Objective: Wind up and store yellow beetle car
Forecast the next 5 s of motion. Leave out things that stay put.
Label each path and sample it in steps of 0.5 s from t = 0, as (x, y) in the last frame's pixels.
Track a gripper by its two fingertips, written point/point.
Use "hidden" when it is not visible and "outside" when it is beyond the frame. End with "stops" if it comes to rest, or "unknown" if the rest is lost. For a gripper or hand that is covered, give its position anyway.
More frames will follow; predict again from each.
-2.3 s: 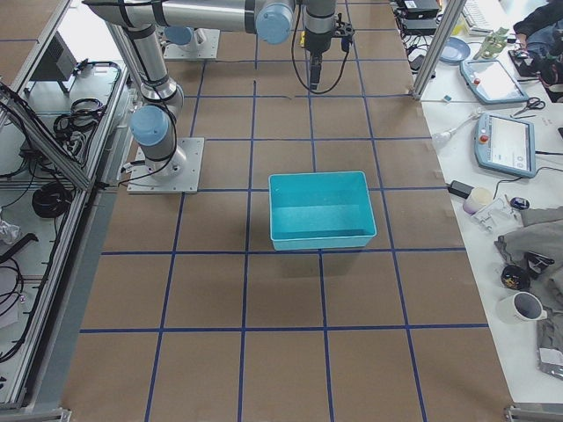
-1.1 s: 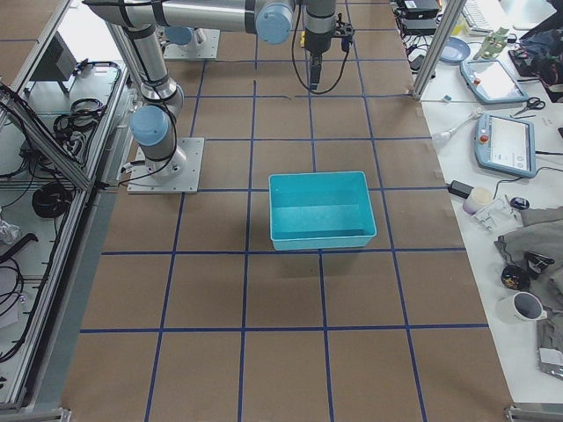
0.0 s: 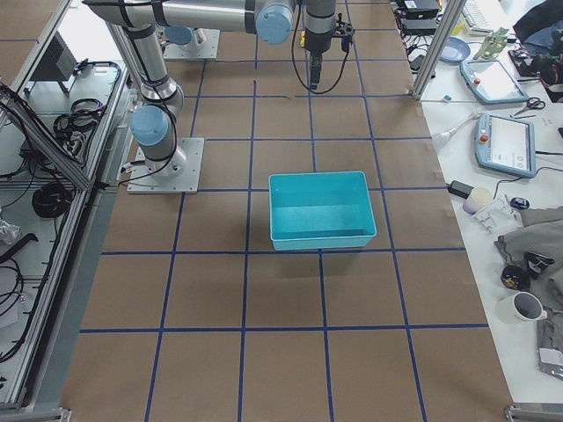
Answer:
robot's left gripper: outside outside outside outside/(293, 3) (312, 15)/(295, 19) (317, 28)/(300, 27) (315, 30)/(299, 29) (316, 33)/(300, 32) (315, 37)/(301, 37) (313, 38)/(302, 38) (311, 39)/(303, 39)
robot's right gripper: (314, 70)/(313, 89) (318, 69)/(317, 88) (318, 69)/(317, 88) (315, 68)/(315, 87) (311, 64)/(311, 82) (306, 66)/(307, 84) (306, 67)/(307, 86) (302, 69)/(302, 87) stops

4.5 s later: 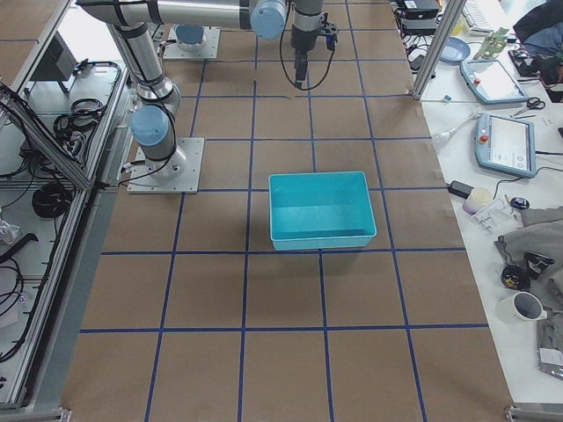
yellow beetle toy car: hidden hidden hidden hidden hidden hidden hidden hidden (314, 85) (317, 101) (318, 106)
robot's left gripper: (313, 38)/(302, 38) (311, 40)/(303, 39) (311, 38)/(303, 38) (310, 34)/(302, 34) (309, 30)/(301, 30) (308, 29)/(300, 29) (313, 26)/(297, 26) (313, 26)/(297, 26) (313, 25)/(297, 26) (314, 24)/(298, 25) (318, 18)/(302, 22)

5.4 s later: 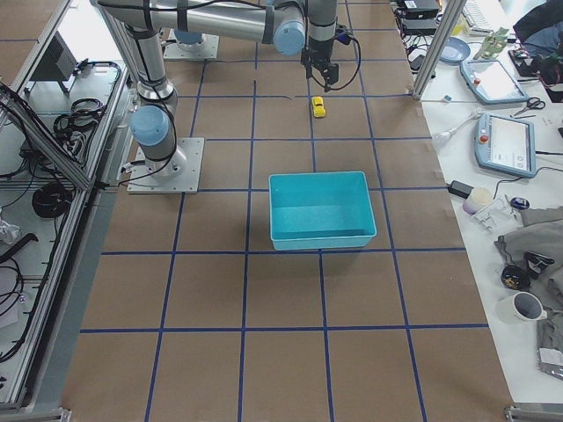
yellow beetle toy car: (318, 106) (318, 106) (318, 106) (318, 106) (317, 106) (317, 106) (318, 106) (324, 102) (329, 100) (333, 130) (334, 167)
robot's left gripper: (326, 10)/(311, 18) outside/(306, 9) outside outside stops
robot's right gripper: (309, 78)/(326, 91) (306, 80)/(327, 87) (306, 86)/(327, 91) (305, 94)/(325, 99) (304, 98)/(324, 103) (305, 100)/(325, 104) (305, 102)/(321, 107) (311, 102)/(321, 104) (325, 98)/(336, 101) (331, 122)/(343, 125) (326, 165)/(340, 166)

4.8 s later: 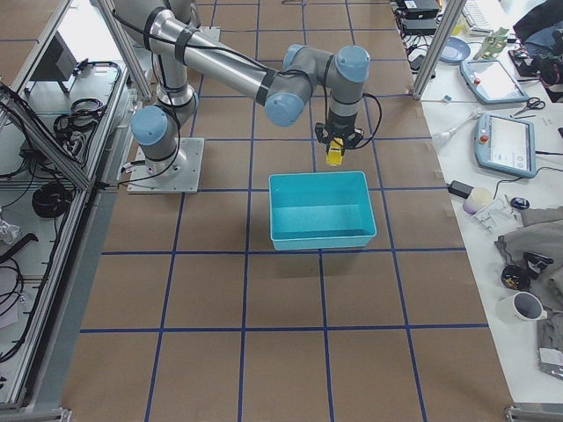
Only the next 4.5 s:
yellow beetle toy car: (335, 152) (331, 191) (325, 207) (319, 211) (314, 213) stops
robot's right gripper: (328, 151)/(342, 153) (323, 188)/(336, 188) (316, 206)/(329, 206) (308, 210)/(320, 210) (305, 206)/(327, 210) (302, 179)/(327, 192) (302, 127)/(314, 147) (306, 81)/(311, 98) (302, 62)/(301, 79) (298, 60)/(297, 77)

